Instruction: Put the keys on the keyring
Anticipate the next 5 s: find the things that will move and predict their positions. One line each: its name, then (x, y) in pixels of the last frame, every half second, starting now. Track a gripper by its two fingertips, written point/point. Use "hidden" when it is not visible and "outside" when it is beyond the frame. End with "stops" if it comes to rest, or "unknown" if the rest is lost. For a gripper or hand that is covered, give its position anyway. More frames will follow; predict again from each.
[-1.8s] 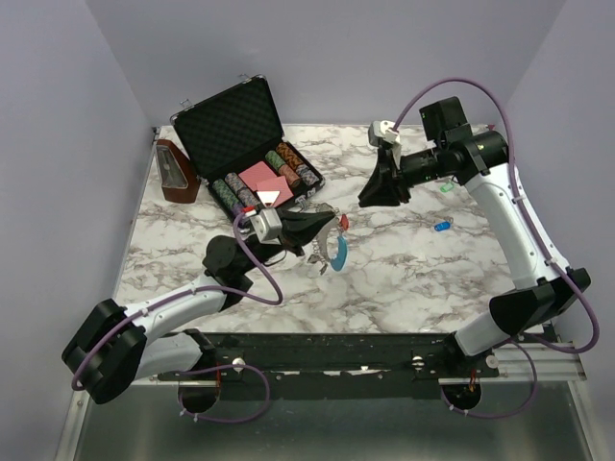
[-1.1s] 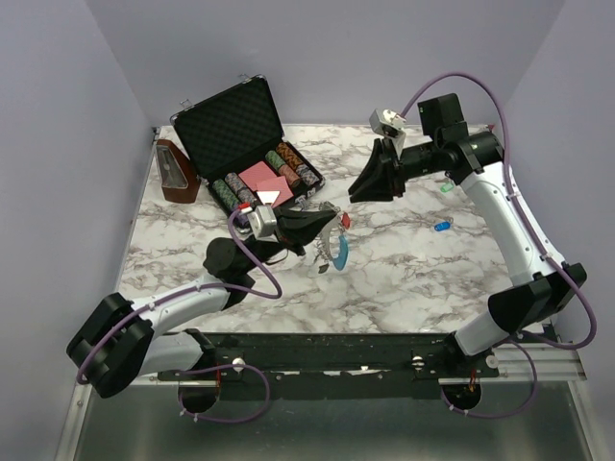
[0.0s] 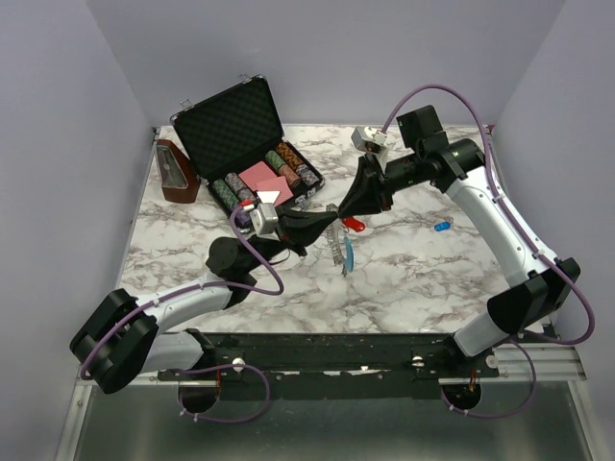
large metal keyring with blue handle: (339, 242) (335, 240) (343, 244) (339, 250) (340, 240) (343, 250) (335, 255) (327, 252) (325, 248) (327, 248) (331, 249)
key with red tag: (353, 224) (351, 227) (349, 225) (349, 230) (348, 229) (347, 229) (339, 231) (334, 232) (335, 231) (336, 229) (340, 231)
key with black tag: (344, 271) (326, 265) (342, 275) (330, 279) (335, 250) (342, 283) (337, 292) (325, 282) (319, 276) (322, 279) (329, 282)
robot's left gripper: (336, 212)/(336, 212) (337, 213)/(337, 213) (322, 198)/(334, 222) (336, 211)/(341, 223) (343, 219)/(343, 220) (343, 220)/(343, 220) (332, 229)/(332, 229) (329, 222)/(329, 222) (328, 218)/(328, 218) (325, 214)/(329, 223) (318, 208)/(331, 233)
robot's right gripper: (338, 215)/(337, 212) (338, 213)/(338, 213) (345, 215)/(345, 215) (344, 219)/(344, 219) (344, 219)/(344, 219) (345, 223)/(344, 216) (344, 232)/(341, 219) (334, 225)/(331, 217) (332, 221)/(331, 219) (330, 219)/(330, 219) (336, 226)/(336, 226)

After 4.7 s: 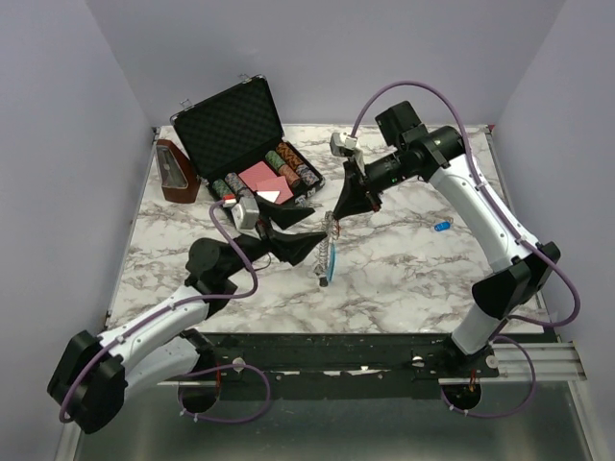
key with red tag: (337, 229) (340, 232) (342, 236) (340, 239) (338, 242) (336, 242) (336, 238) (336, 239) (335, 239) stops
robot's left gripper: (314, 209)/(326, 230) (326, 216)/(333, 235) (332, 222)/(335, 232) (337, 227)/(337, 227) (334, 231)/(334, 231) (328, 229)/(328, 229) (329, 225)/(329, 225) (329, 226)/(329, 226) (328, 225)/(328, 225) (324, 225)/(324, 225) (325, 221)/(325, 221)
robot's right gripper: (333, 216)/(333, 216) (338, 226)/(338, 226) (337, 226)/(337, 226) (337, 226)/(337, 226) (337, 231)/(336, 224) (341, 223)/(341, 214) (336, 222)/(335, 216) (333, 224)/(332, 221) (333, 224)/(333, 224) (333, 228)/(333, 228) (332, 230)/(332, 230)

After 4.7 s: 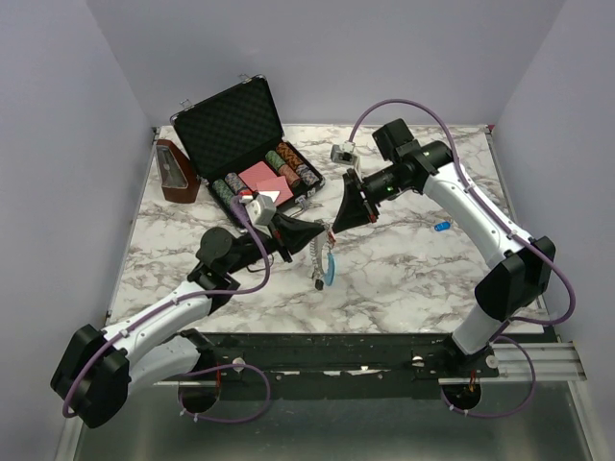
large metal keyring with blue handle: (323, 254) (324, 251) (325, 249) (325, 250) (323, 252) (332, 247) (336, 248) (333, 250) stops
key with red tag: (332, 238) (330, 236) (329, 234) (330, 236) (331, 238) (339, 235) stops
key with black tag: (319, 283) (322, 280) (325, 277) (326, 275) (322, 277) (328, 274) (327, 279) (322, 282) (323, 277) stops
robot's left gripper: (323, 224)/(323, 224) (325, 220)/(325, 220) (324, 218)/(324, 218) (324, 218)/(324, 218) (324, 219)/(324, 219) (309, 204)/(325, 230) (318, 217)/(330, 243) (328, 214)/(335, 230) (338, 218)/(339, 221) stops

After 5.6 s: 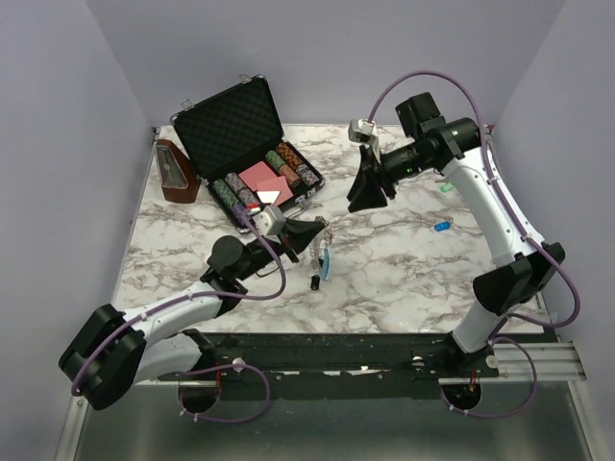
large metal keyring with blue handle: (321, 251) (324, 245) (328, 240) (326, 238) (323, 239) (326, 239) (329, 233) (328, 233) (332, 212) (339, 202) (345, 196)
key with red tag: (330, 235) (331, 229) (333, 222) (334, 218) (336, 220) (336, 221) (332, 218) (332, 208) (339, 195) hidden hidden
key with black tag: (315, 282) (321, 275) (328, 268) (324, 268) (317, 268) (325, 267) (326, 253) (330, 265) (326, 241) (333, 229) (333, 230)
robot's left gripper: (324, 223)/(324, 223) (327, 210)/(327, 210) (326, 208)/(326, 208) (326, 208)/(326, 208) (326, 207)/(326, 207) (327, 207)/(327, 207) (325, 205)/(325, 205) (323, 196)/(323, 196) (334, 179)/(334, 179) (341, 166)/(341, 166) (339, 165)/(339, 165)
robot's right gripper: (347, 210)/(347, 200) (336, 210)/(334, 201) (335, 210)/(334, 205) (334, 205)/(334, 203) (334, 208)/(334, 208) (332, 209)/(332, 209) (344, 199)/(345, 192) (361, 220)/(363, 203) (353, 225)/(355, 206) (348, 213)/(358, 197) (347, 200)/(355, 189)

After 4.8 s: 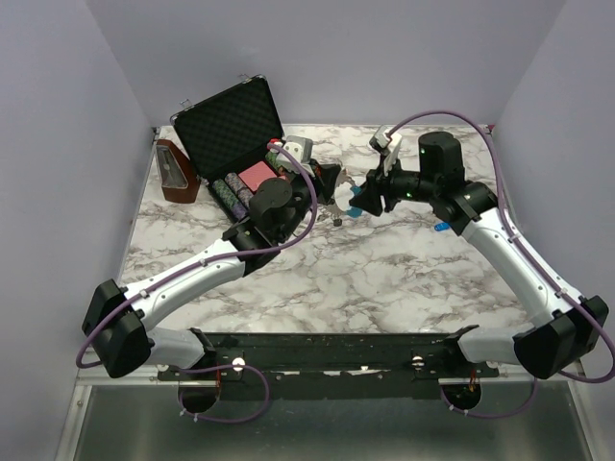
large metal keyring with blue handle: (344, 195) (347, 198) (392, 179) hidden (414, 188) stops
key with black tag: (337, 221) (330, 232) (381, 208) hidden (448, 200) stops
robot's left gripper: (339, 165)/(339, 165) (339, 166)/(339, 166) (305, 170)/(334, 177) (244, 200)/(274, 210) (245, 224)/(273, 234) (248, 218)/(276, 228) (241, 223)/(270, 235) (234, 228)/(264, 246) (224, 231)/(256, 249) stops
robot's right gripper: (349, 201)/(357, 190) (351, 194)/(351, 194) (394, 178)/(394, 178) (428, 160)/(428, 160) (394, 184)/(407, 173) (390, 170)/(413, 155) (413, 153)/(443, 151) (419, 164)/(447, 163) (425, 169)/(448, 171) stops

